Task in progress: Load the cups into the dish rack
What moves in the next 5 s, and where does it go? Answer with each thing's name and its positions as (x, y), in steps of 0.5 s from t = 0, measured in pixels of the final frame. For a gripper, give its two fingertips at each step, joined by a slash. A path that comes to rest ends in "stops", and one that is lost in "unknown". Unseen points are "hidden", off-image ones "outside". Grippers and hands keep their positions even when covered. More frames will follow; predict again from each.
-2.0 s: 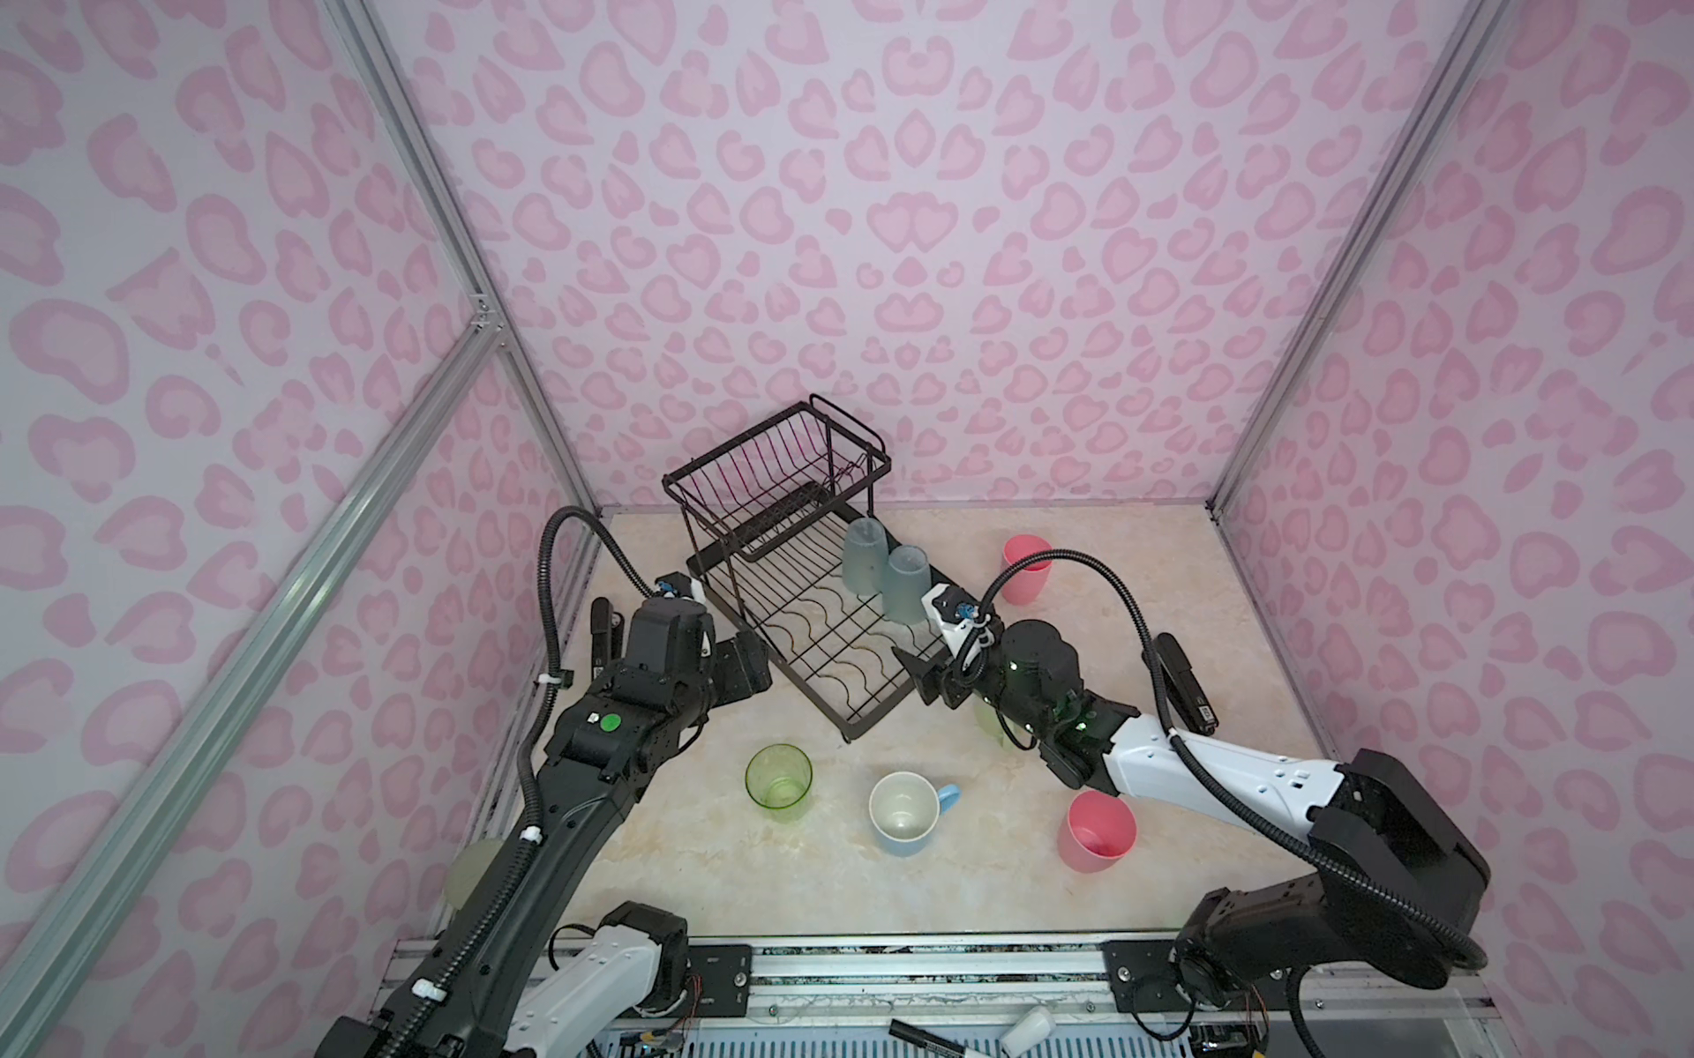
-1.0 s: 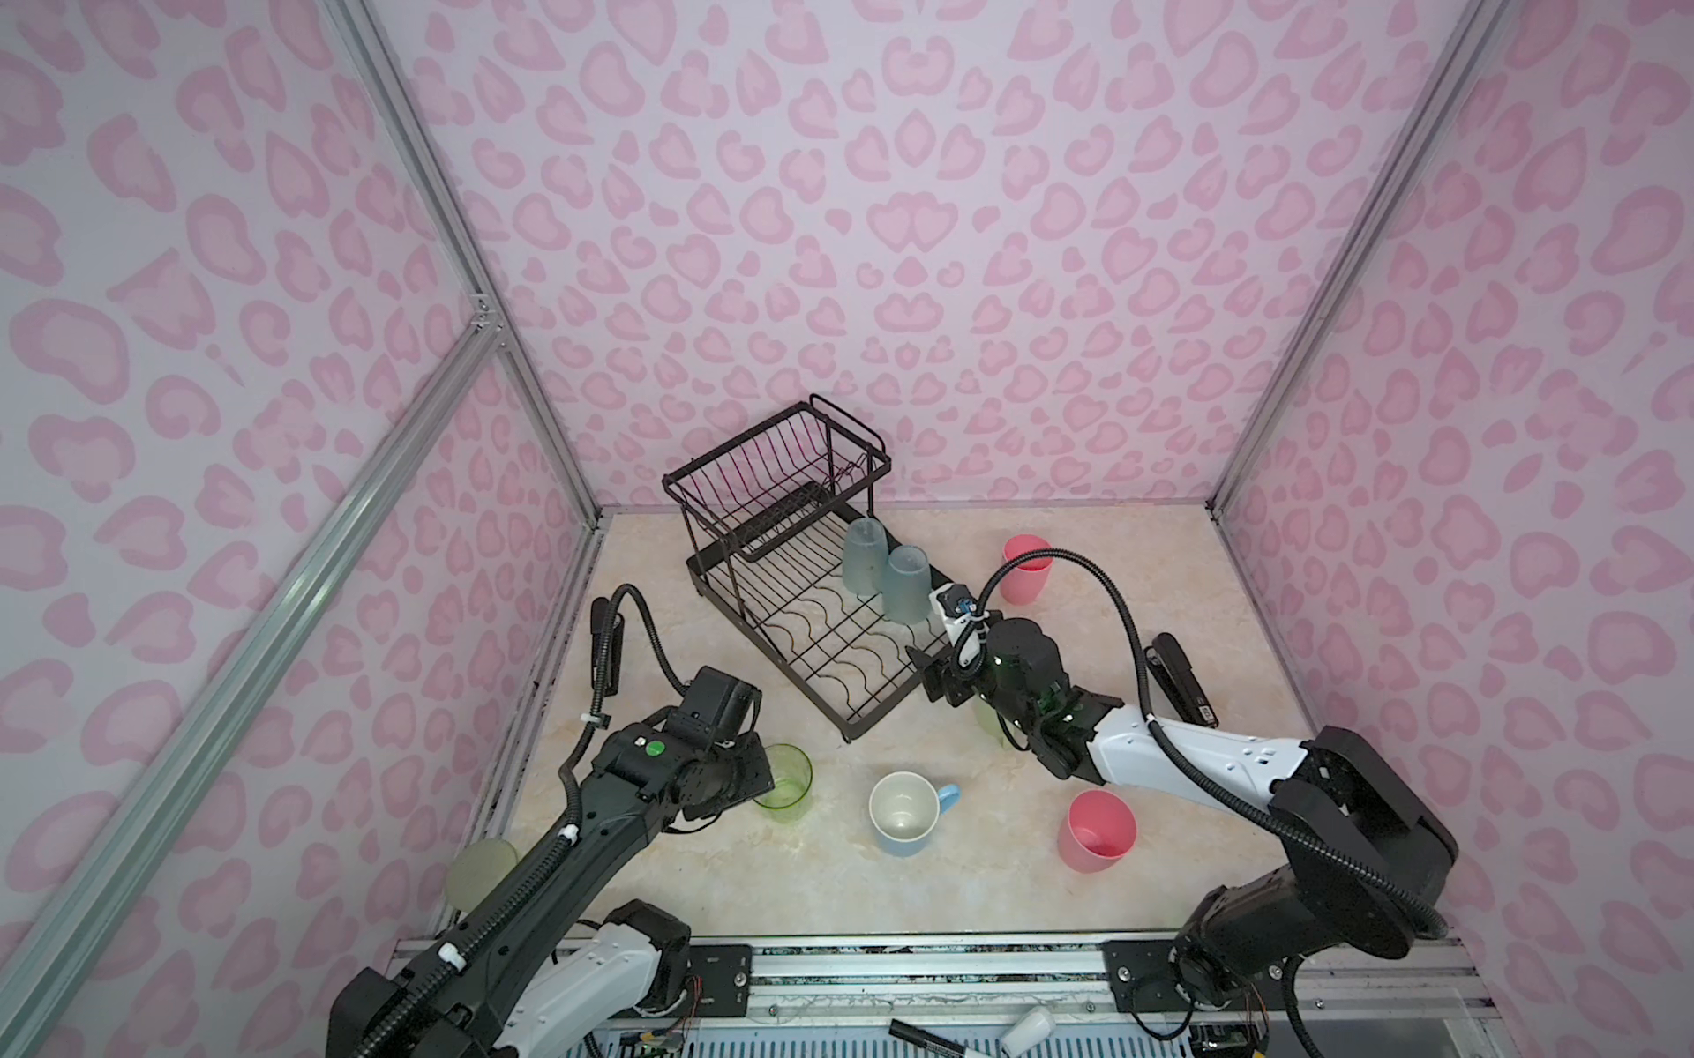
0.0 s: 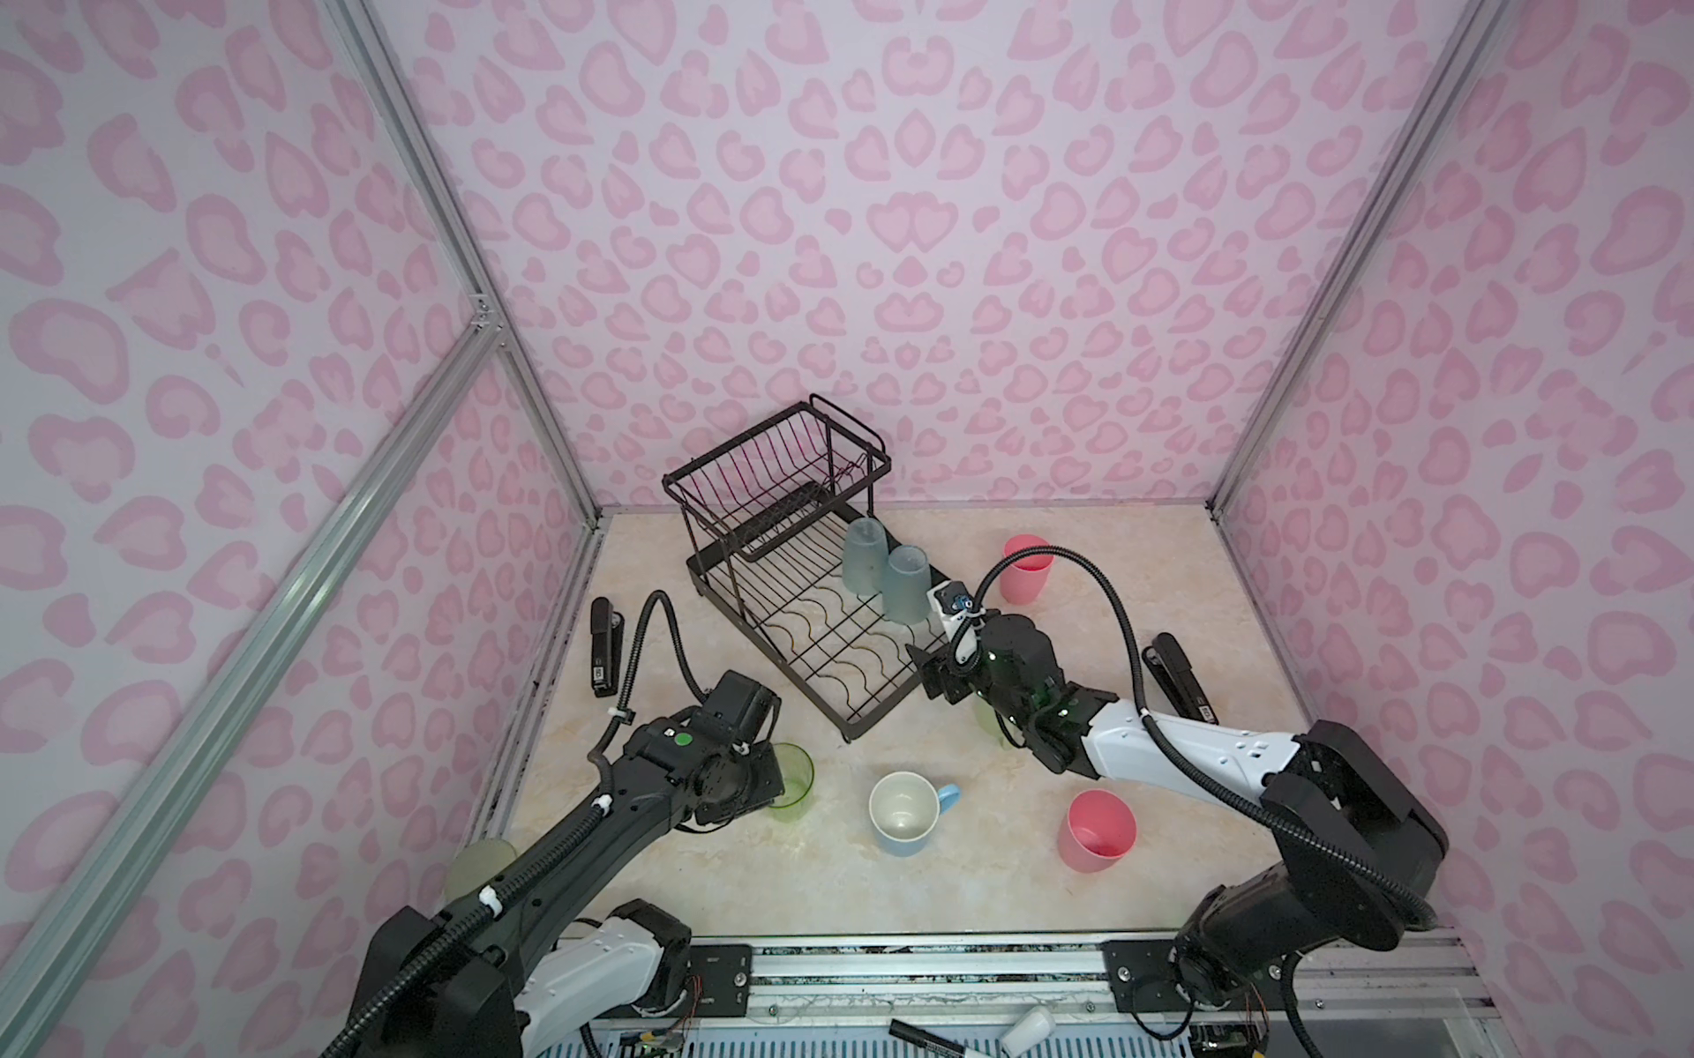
translucent green cup: (778, 780) (778, 780) (770, 763) (770, 732) (786, 697) (832, 636) (891, 575) (944, 542) (973, 525) (990, 518) (992, 516)
left gripper: (778, 791)/(765, 767) (774, 786)/(765, 774) (764, 773)/(756, 762) (760, 744)/(752, 734) (769, 718)/(762, 706) (805, 666)/(798, 653) (862, 600)/(856, 587) (915, 551)/(908, 540) (944, 528)/(939, 518) (967, 521)/(959, 512) (973, 517)/(965, 506)
right gripper: (908, 651)/(945, 622) (908, 651)/(945, 622) (908, 651)/(945, 622) (912, 644)/(949, 615) (921, 627)/(960, 602) (959, 581)/(992, 576) (1000, 538)/(1030, 568) (1010, 496)/(1025, 550) (1007, 484)/(1011, 548) (1006, 473)/(1011, 550) (1008, 469)/(1013, 548)

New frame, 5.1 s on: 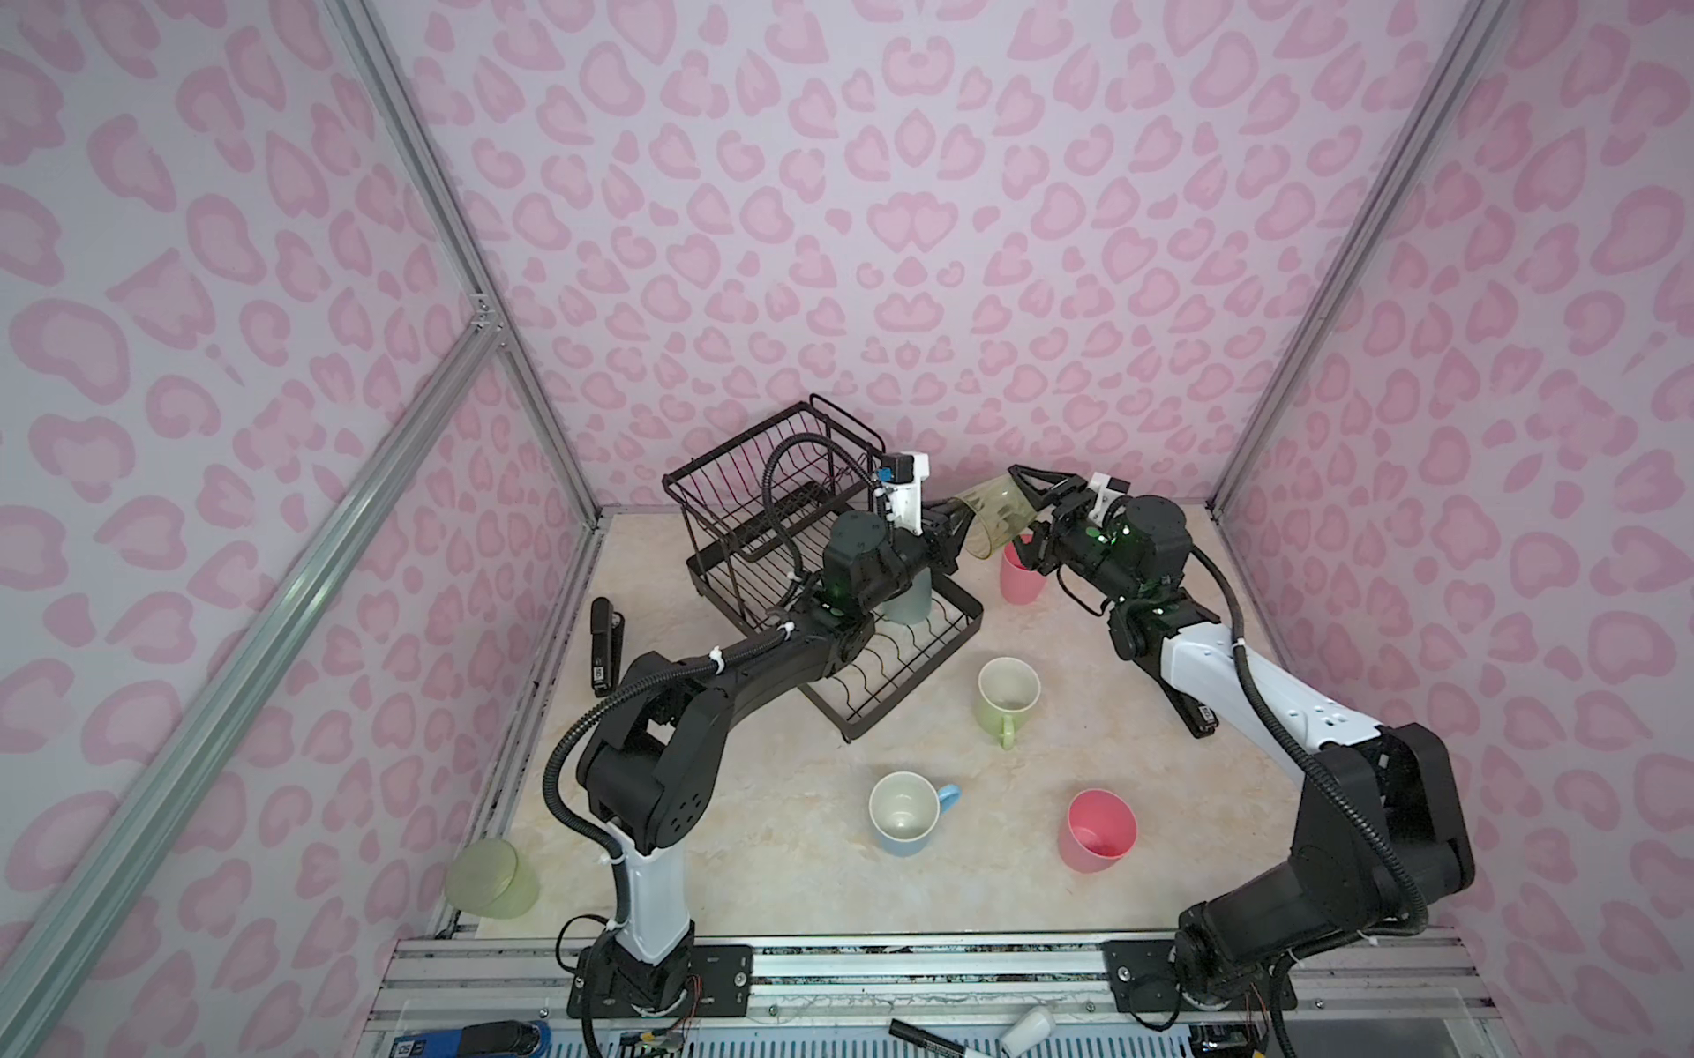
translucent green cup: (993, 516) (993, 516) (993, 518) (993, 531) (994, 546) (995, 561) (942, 600) (895, 630) stops
left gripper: (974, 516)/(966, 505) (978, 514)/(968, 505) (975, 519)/(958, 501) (962, 539)/(948, 514) (947, 562)/(938, 532) (932, 585)/(929, 550) (873, 608)/(871, 569) (839, 630)/(839, 590) (818, 648)/(818, 606) (806, 657)/(806, 614) (805, 659)/(805, 614)
right gripper: (1008, 468)/(1014, 548) (1004, 470)/(1014, 545) (995, 475)/(1009, 545) (988, 493)/(1006, 555) (982, 515)/(1003, 569) (977, 537)/(1000, 582) (916, 592)/(961, 619) (868, 630)/(918, 635) stops

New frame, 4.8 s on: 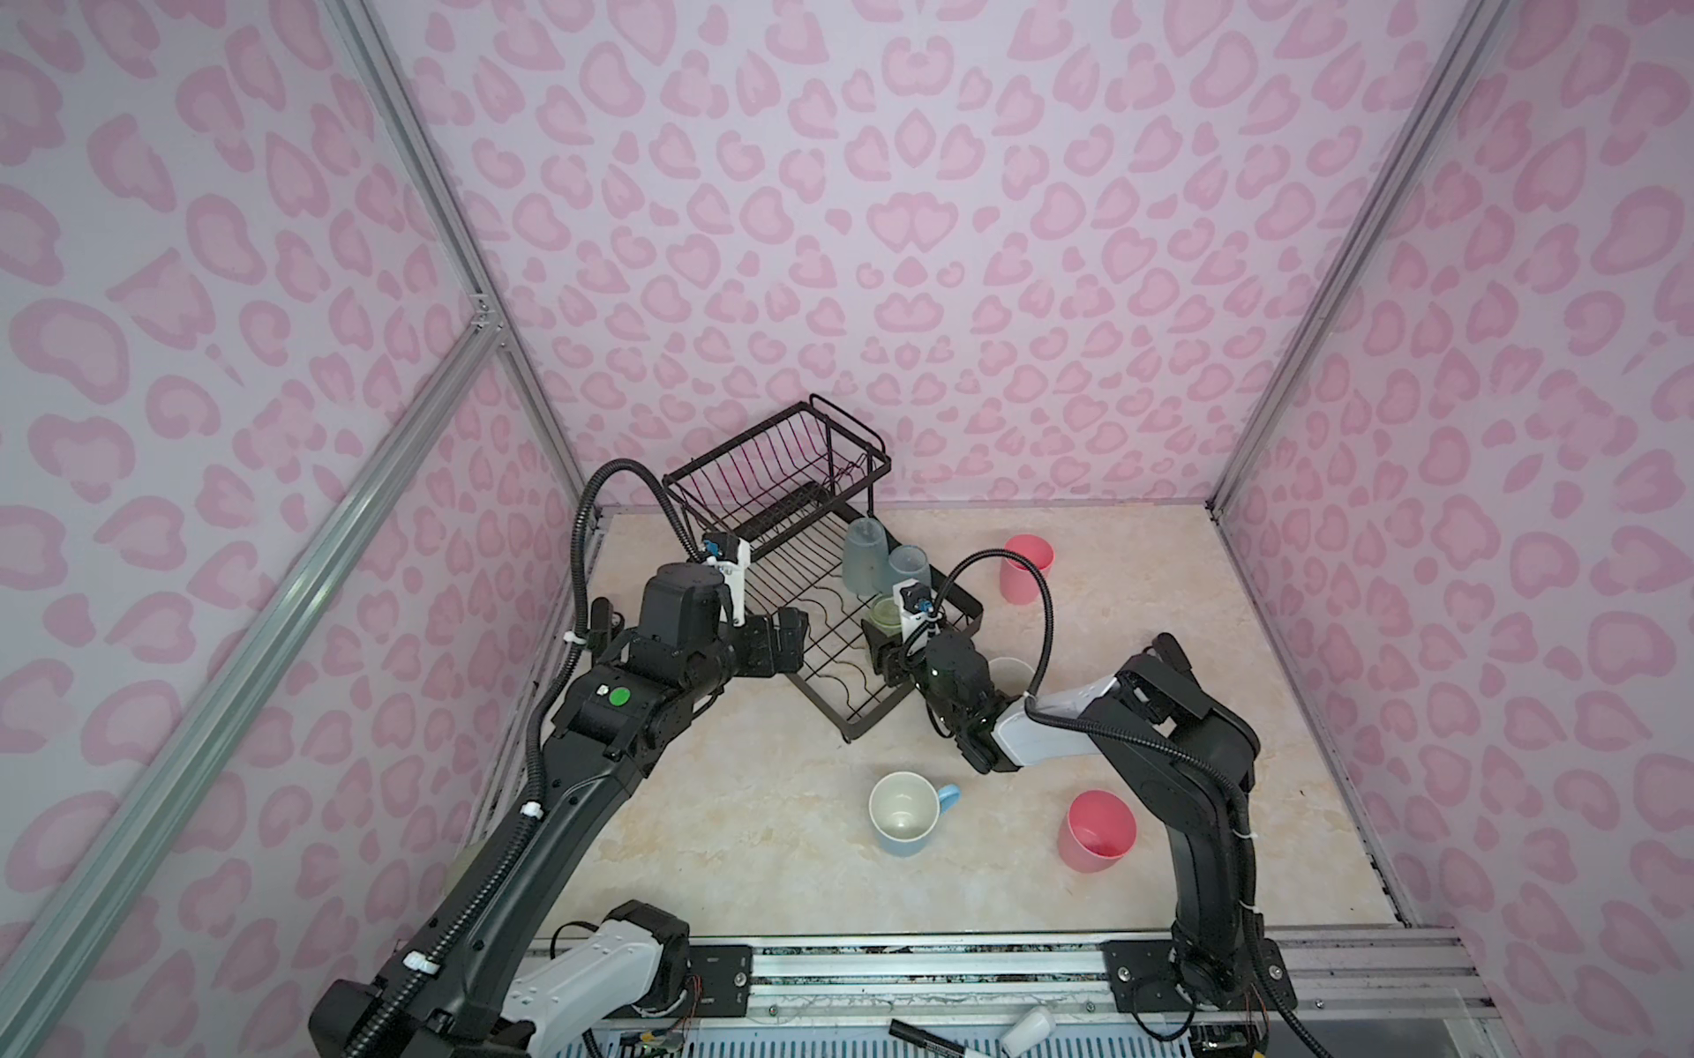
right gripper: (860, 630)/(911, 640) (863, 637)/(913, 648) (863, 642)/(917, 653) (868, 638)/(928, 649) (900, 610)/(952, 627) (986, 535)/(1011, 567) (1021, 533)/(1035, 558) (1006, 546)/(1026, 556) (997, 559)/(1019, 565) stops

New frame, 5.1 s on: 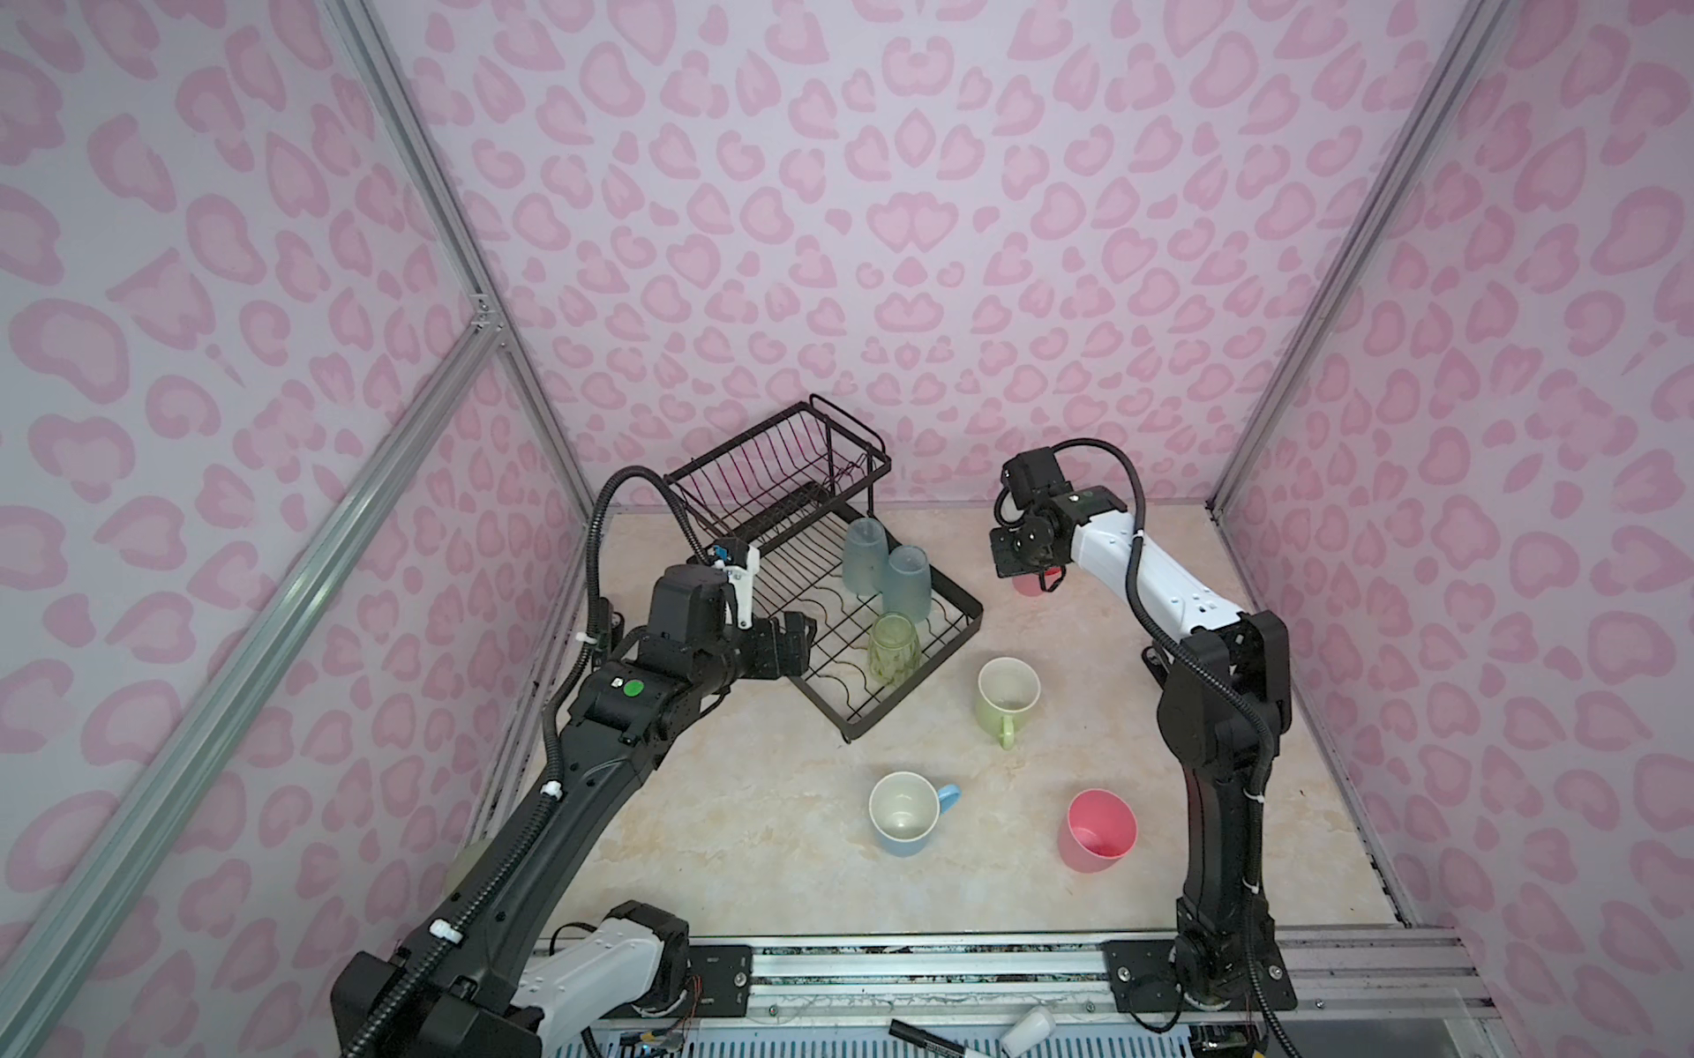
pink plastic cup: (1032, 563) (1030, 545) (1002, 545) (956, 545) (927, 548) (904, 550) (892, 552) stops
left gripper: (813, 661)/(815, 616) (810, 661)/(813, 616) (805, 656)/(807, 613) (809, 639)/(806, 594) (812, 603)/(801, 561) (810, 567)/(786, 528) (846, 577)/(857, 510) (868, 585)/(882, 508) stops
right gripper: (1003, 558)/(1014, 561) (1000, 550)/(1011, 553) (989, 564)/(996, 557) (957, 573)/(962, 562) (933, 580)/(938, 569) (912, 585)/(918, 574) (900, 587)/(905, 576) stops

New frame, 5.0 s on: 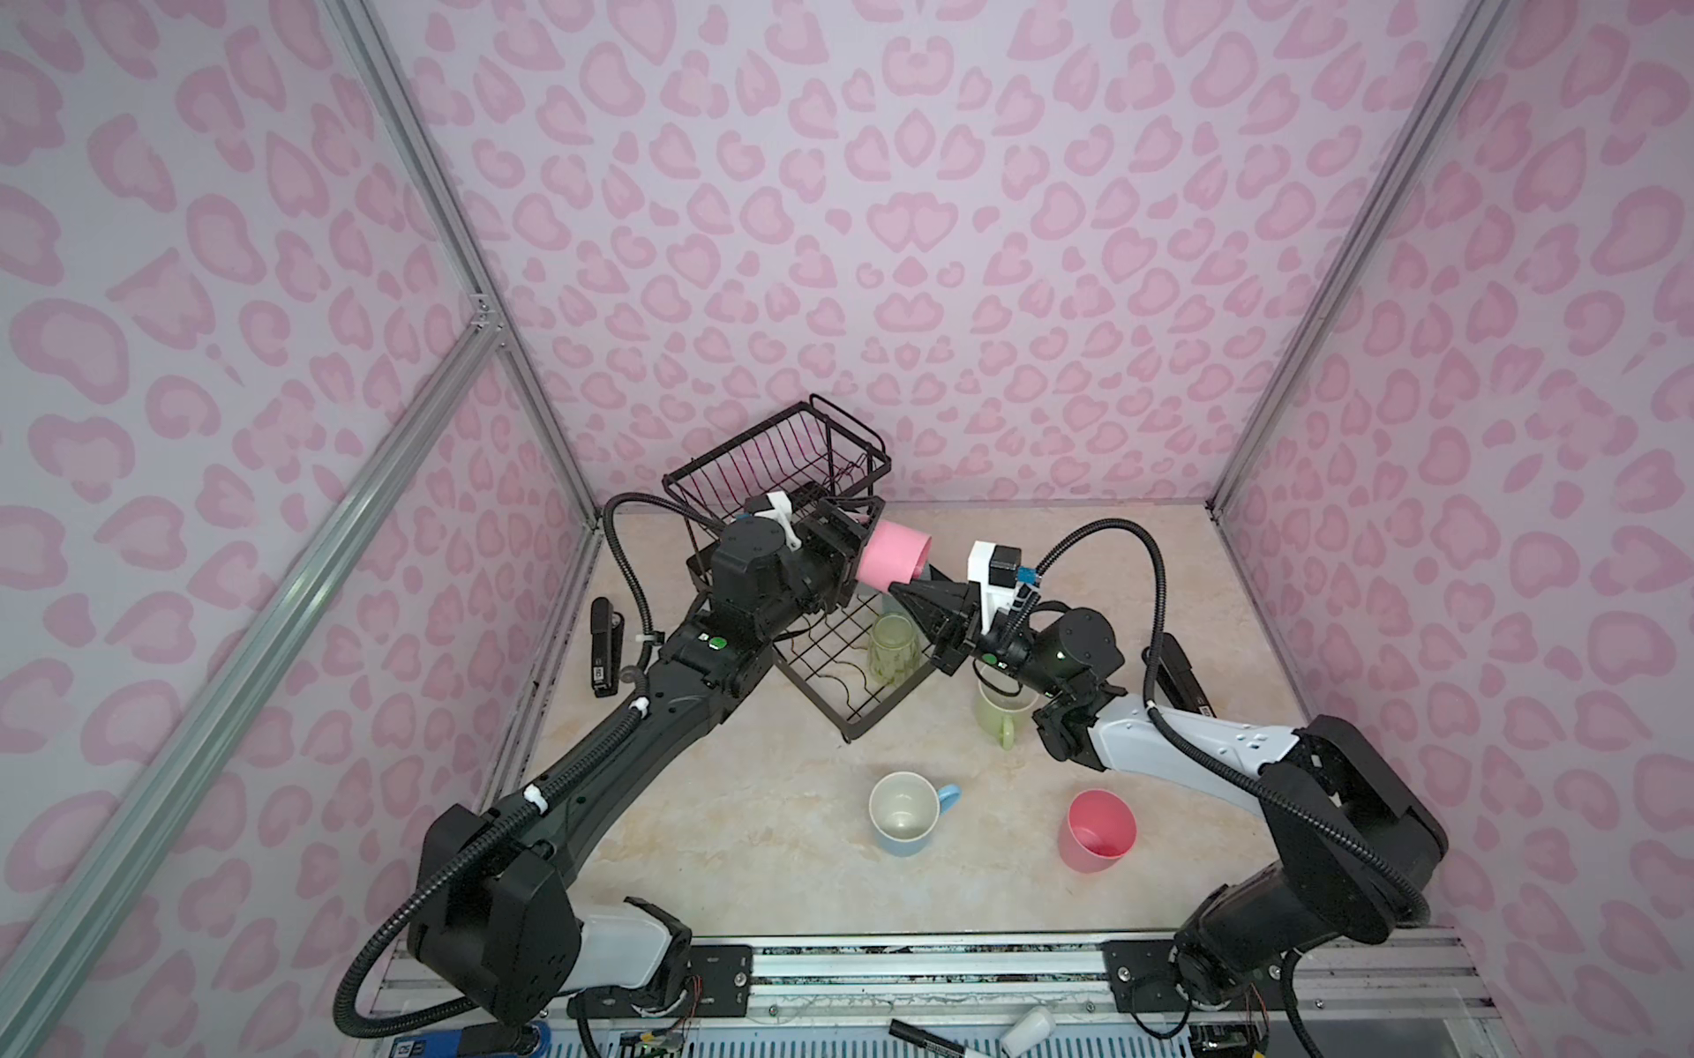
pink plastic cup: (884, 550) (882, 552) (875, 557) (869, 570) (858, 591) (839, 598) (836, 604) (834, 608) hidden hidden hidden
left gripper: (860, 582)/(879, 510) (858, 583)/(879, 515) (854, 584)/(879, 520) (850, 595)/(880, 542) (844, 613)/(881, 582) (823, 616)/(871, 606) (814, 616)/(868, 611) (807, 615)/(865, 611) (805, 611)/(863, 611) stops
right gripper: (889, 587)/(897, 577) (893, 592)/(919, 566) (902, 596)/(926, 566) (921, 598)/(945, 568) (943, 600)/(969, 572) stops

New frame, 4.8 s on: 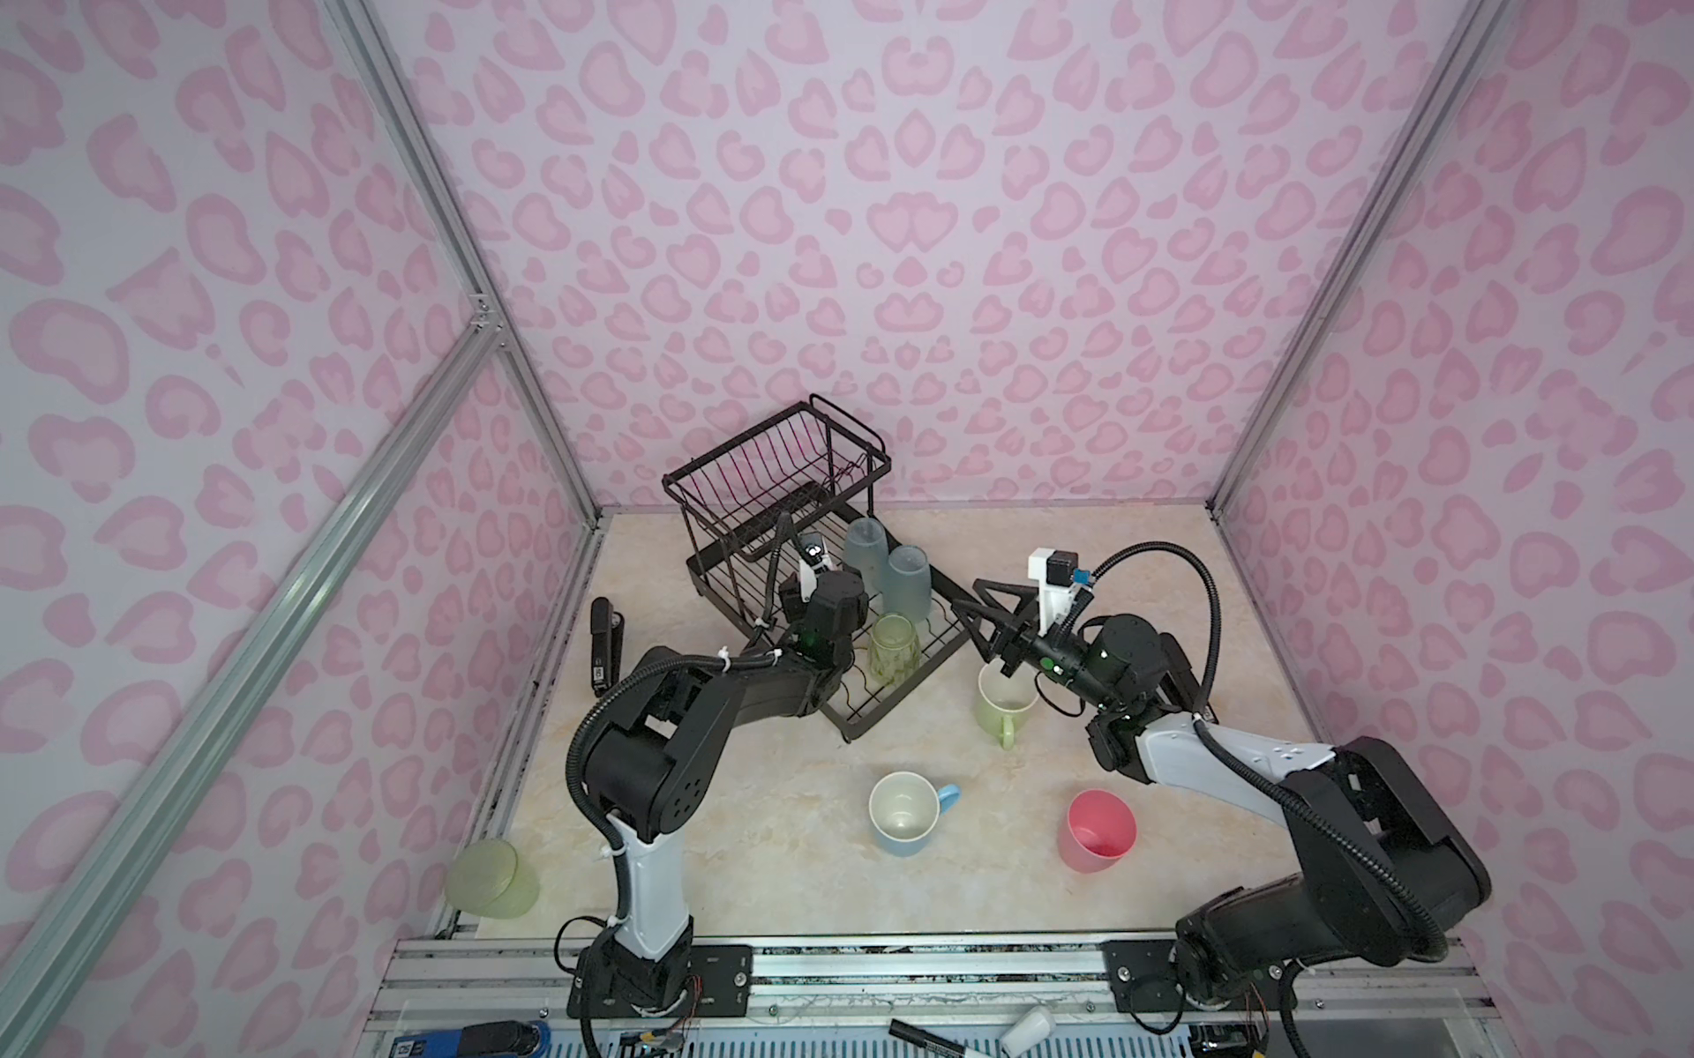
left gripper: (805, 603)/(863, 606) (805, 598)/(863, 603) (805, 596)/(863, 603) (805, 595)/(863, 603) (803, 595)/(866, 603) (801, 592)/(872, 600) (800, 586)/(878, 594) (804, 577)/(886, 585) (810, 568)/(895, 576) (821, 565)/(903, 575) (843, 604)/(893, 602)
right gripper: (945, 603)/(974, 579) (948, 603)/(977, 579) (948, 603)/(977, 579) (948, 603)/(977, 579) (948, 603)/(977, 579) (949, 603)/(979, 579) (951, 602)/(983, 578) (955, 599)/(987, 574) (964, 594)/(997, 570) (985, 577)/(1024, 562) (1020, 601)/(1051, 596)

